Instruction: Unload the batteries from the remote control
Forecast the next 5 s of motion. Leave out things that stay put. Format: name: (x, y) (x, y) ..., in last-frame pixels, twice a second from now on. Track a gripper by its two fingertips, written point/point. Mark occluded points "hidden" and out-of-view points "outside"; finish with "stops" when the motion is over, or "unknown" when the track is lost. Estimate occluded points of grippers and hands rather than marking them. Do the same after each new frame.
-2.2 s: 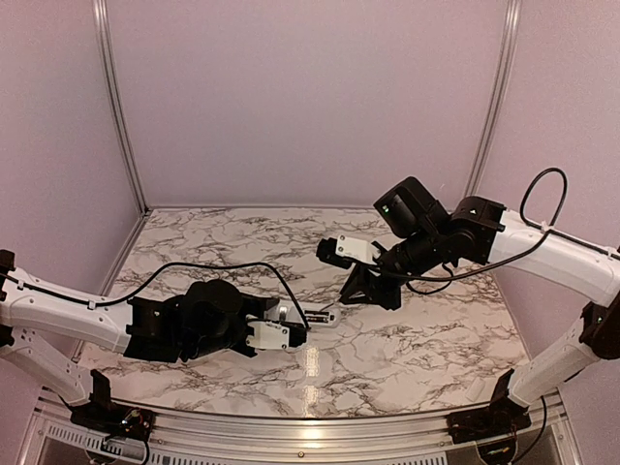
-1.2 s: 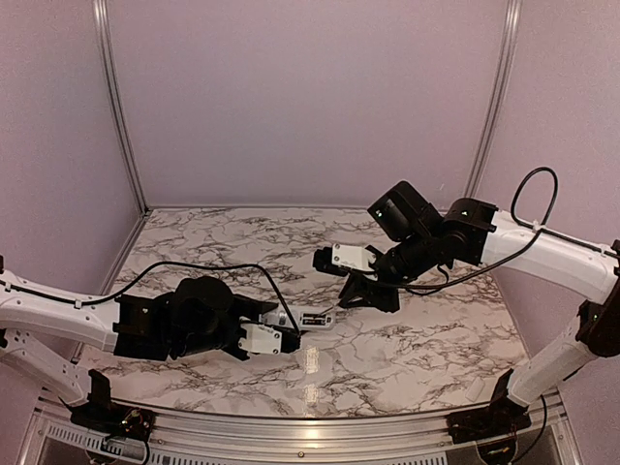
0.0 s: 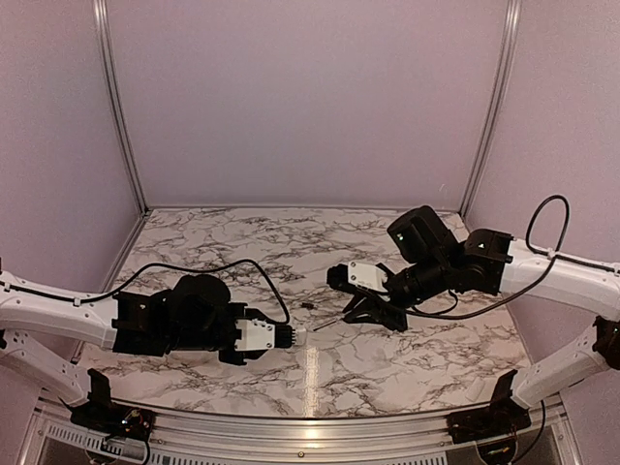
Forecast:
white remote control: (271, 334) (272, 333) (274, 328) (274, 330) (275, 337) (279, 350) (299, 330) (317, 303) (321, 287) (321, 281) (321, 280)
clear-handled screwdriver: (339, 320) (349, 319) (361, 313) (361, 315) (360, 316) (360, 310) (364, 283) (387, 258) (385, 260) (377, 267) (371, 266)
small black battery: hidden hidden hidden hidden hidden hidden hidden (334, 297) (336, 281) (336, 274) (335, 273)
robot's left gripper: (275, 324)/(275, 343) (270, 316)/(271, 341) (273, 313)/(272, 340) (272, 317)/(271, 343) (273, 331)/(271, 347) (277, 347)/(278, 360) (297, 332)/(300, 338) (319, 311)/(319, 302) (324, 299)/(322, 284) (324, 293)/(326, 280) (323, 292)/(325, 278)
robot's right gripper: (346, 320)/(346, 315) (356, 319)/(357, 315) (367, 315)/(369, 311) (367, 317)/(369, 313) (366, 317)/(367, 313) (365, 312)/(367, 308) (372, 281)/(374, 279) (394, 257)/(397, 257) (390, 259)/(393, 259) (379, 255)/(383, 256) (374, 258)/(378, 260)

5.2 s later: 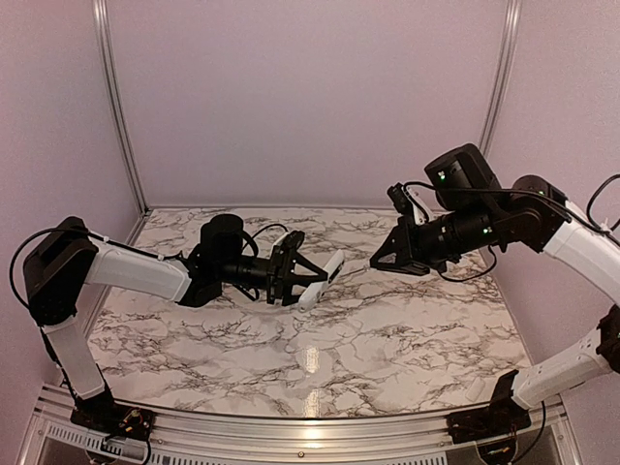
white remote control: (322, 280) (320, 278) (319, 279) (318, 281) (316, 277) (315, 275) (310, 276) (303, 279) (296, 284) (285, 295) (280, 302)
clear-handled screwdriver: (368, 265) (362, 266) (358, 266) (357, 261) (350, 261) (348, 259) (342, 260) (333, 262) (326, 264) (313, 274) (308, 281)
small black battery: (335, 273) (334, 271) (332, 271) (331, 273) (330, 271) (329, 269) (323, 270) (316, 272) (308, 277) (297, 289) (291, 295)
robot's left gripper: (322, 291)/(326, 278) (322, 290)/(325, 276) (320, 290)/(323, 276) (319, 292)/(323, 278) (319, 289)/(322, 274) (318, 287)/(321, 272) (315, 288)/(317, 272) (306, 291)/(308, 274) (302, 290)/(302, 274) (289, 306)/(288, 289) (282, 312)/(282, 295)
robot's right gripper: (373, 262)/(377, 263) (368, 261)/(372, 262) (363, 262)/(367, 263) (362, 256)/(366, 257) (355, 257)/(359, 258) (352, 255)/(356, 256) (348, 256)/(352, 257) (338, 258)/(342, 258) (332, 257)/(336, 257) (317, 270)/(321, 271) (311, 277)/(314, 278)

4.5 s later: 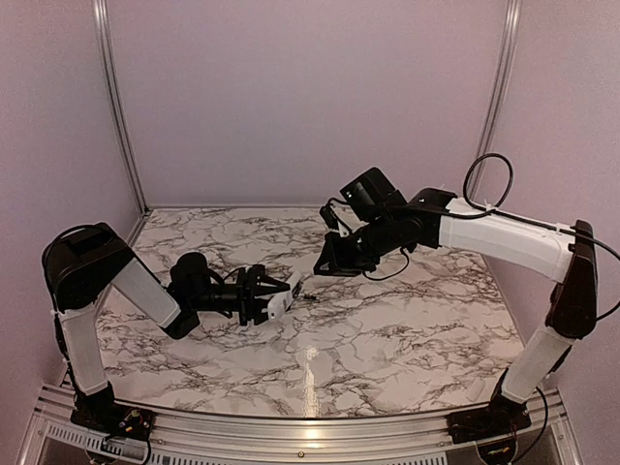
white remote control: (285, 295) (280, 302) (279, 304) (282, 293) (286, 266) (241, 286) (219, 301) stops
clear-handled screwdriver: (313, 274) (308, 281) (306, 287) (311, 285) (344, 264) (367, 278) (373, 285) (370, 288) (366, 286) (332, 299) (306, 307)
small black battery: (296, 289) (291, 295) (310, 321) (335, 332) stops
robot's left gripper: (289, 306)/(288, 289) (282, 312)/(282, 295) (282, 313)/(282, 295) (282, 311)/(283, 294) (284, 272)/(293, 262) (241, 285)/(257, 282) (213, 302)/(230, 301) (210, 308)/(227, 307) (200, 305)/(235, 303) (205, 266)/(240, 269) (270, 288)/(289, 311)
robot's right gripper: (317, 270)/(321, 271) (311, 277)/(314, 278) (309, 286)/(313, 286) (311, 283)/(315, 283) (347, 261)/(351, 261) (370, 275)/(374, 275) (375, 282)/(379, 282) (373, 285)/(377, 285) (369, 282)/(373, 282) (338, 295)/(341, 295) (308, 302)/(310, 302)

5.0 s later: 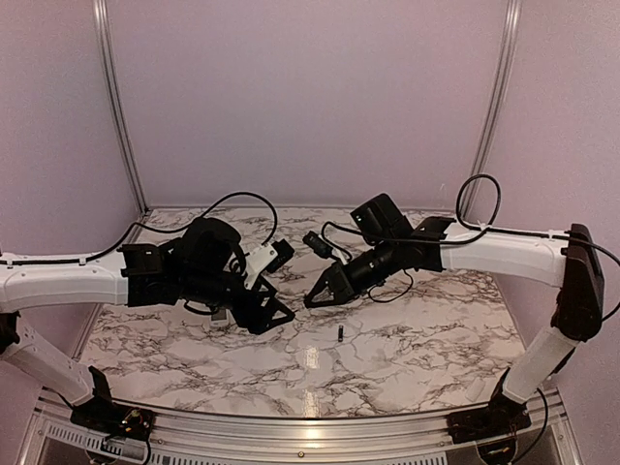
clear-handled screwdriver: (304, 307) (298, 316) (297, 315) (296, 314) (291, 316) (283, 322) (275, 328) (261, 323) stops
robot's left gripper: (275, 294)/(293, 317) (298, 307)/(304, 322) (299, 312)/(303, 323) (297, 317)/(298, 320) (292, 310)/(293, 314) (281, 319)/(283, 322) (274, 320)/(277, 321) (259, 314)/(262, 315) (252, 321)/(265, 321) (247, 305)/(267, 305) (206, 237)/(248, 238)
robot's right gripper: (306, 305)/(308, 304) (300, 316)/(302, 315) (300, 316)/(301, 315) (298, 313)/(299, 313) (294, 310)/(305, 308) (312, 288)/(330, 288) (327, 283)/(357, 281) (342, 280)/(375, 278) (344, 284)/(377, 282) (348, 275)/(382, 273) (367, 234)/(403, 233)

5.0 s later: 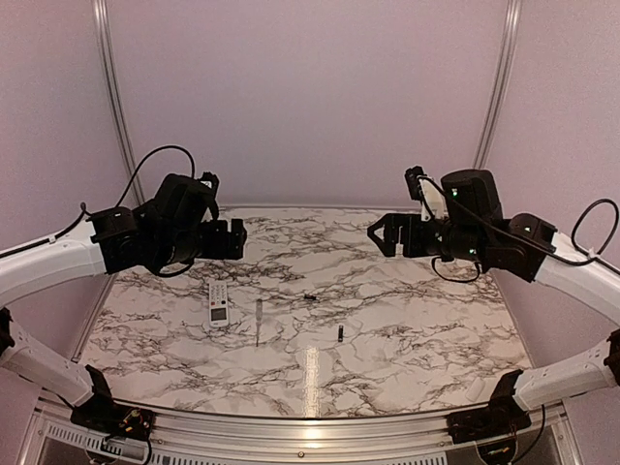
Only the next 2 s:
robot's left gripper: (203, 233)/(245, 235) (141, 221)/(180, 220) (120, 235)/(154, 231) (125, 240)/(157, 237) (124, 247)/(156, 244)
robot's right gripper: (370, 231)/(406, 231) (401, 226)/(442, 222) (418, 236)/(456, 226) (440, 252)/(476, 247) (443, 257)/(476, 253)

